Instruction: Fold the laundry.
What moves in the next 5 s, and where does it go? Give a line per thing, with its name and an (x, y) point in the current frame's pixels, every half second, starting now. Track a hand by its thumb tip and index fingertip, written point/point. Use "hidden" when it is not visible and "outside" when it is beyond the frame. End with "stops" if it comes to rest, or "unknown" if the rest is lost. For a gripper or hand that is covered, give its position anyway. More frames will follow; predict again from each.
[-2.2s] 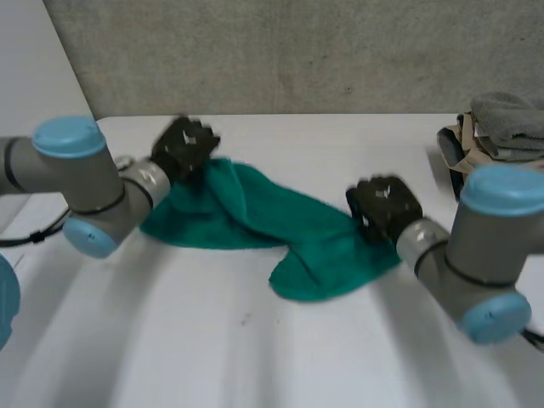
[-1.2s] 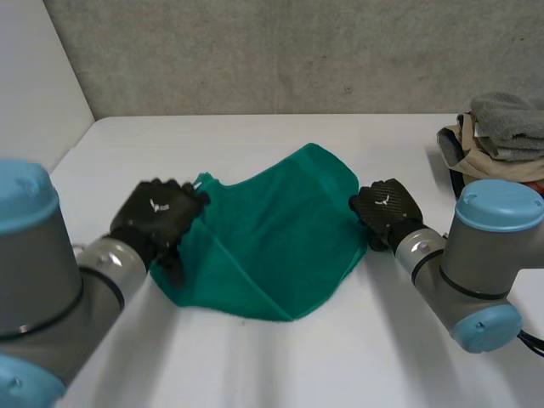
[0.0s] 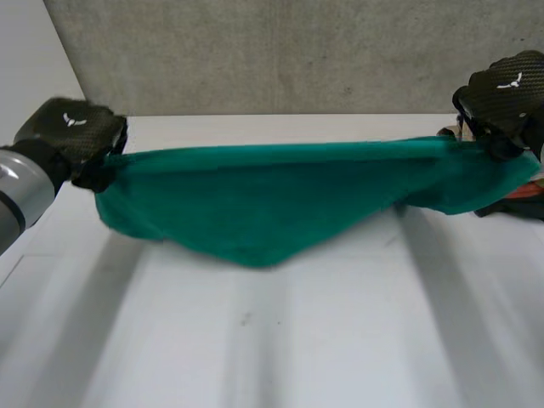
green towel: (293, 191) (280, 222) (277, 226) (274, 228) (274, 229) (270, 225) (261, 215) (276, 198) (278, 137) (283, 184) (294, 247)
left robot hand: (109, 179)/(118, 157) (146, 150)/(154, 127) (149, 155)/(158, 131) (145, 170)/(155, 145) (144, 172)/(153, 147) (143, 172)/(153, 147) (123, 168)/(133, 143) (122, 168)/(133, 144) (121, 148)/(129, 122) (117, 235)/(137, 203) (144, 273)/(167, 243)
right robot hand: (491, 155)/(468, 127) (435, 175)/(418, 110) (390, 253)/(376, 187) (368, 300)/(354, 244) (359, 293)/(348, 239) (347, 293)/(339, 245) (401, 214)/(386, 184) (454, 145)/(436, 120) (445, 114)/(430, 89) (462, 192)/(440, 166) (465, 245)/(441, 220)

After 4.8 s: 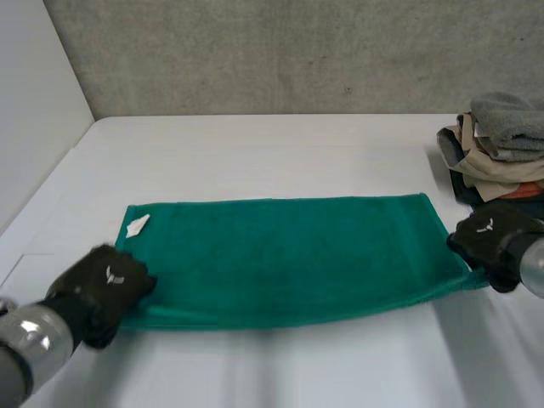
green towel: (291, 260) (300, 226) (298, 234) (301, 231) (305, 229) (292, 235) (273, 247) (268, 251) (252, 257) stops
left robot hand: (115, 333)/(147, 296) (187, 184)/(198, 164) (156, 216)/(180, 155) (147, 222)/(170, 153) (137, 228)/(160, 151) (141, 228)/(165, 146) (168, 229)/(197, 147) (181, 234)/(208, 151) (186, 226)/(209, 141) (220, 223)/(252, 137) (255, 220)/(295, 134)
right robot hand: (488, 280)/(457, 253) (431, 192)/(417, 170) (449, 250)/(427, 185) (392, 234)/(364, 181) (336, 219)/(301, 177) (299, 227)/(257, 183) (320, 238)/(285, 192) (318, 238)/(285, 193) (260, 274)/(209, 209) (267, 278)/(227, 221) (274, 282)/(245, 232)

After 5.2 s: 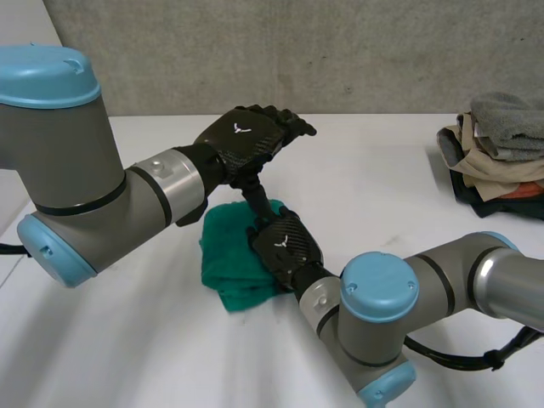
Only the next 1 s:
green towel: (250, 253) (314, 123) (508, 102)
left robot hand: (269, 218)/(313, 133) (242, 172)/(286, 81) (243, 184)/(285, 94)
right robot hand: (277, 284)/(252, 236) (334, 117)/(316, 72) outside

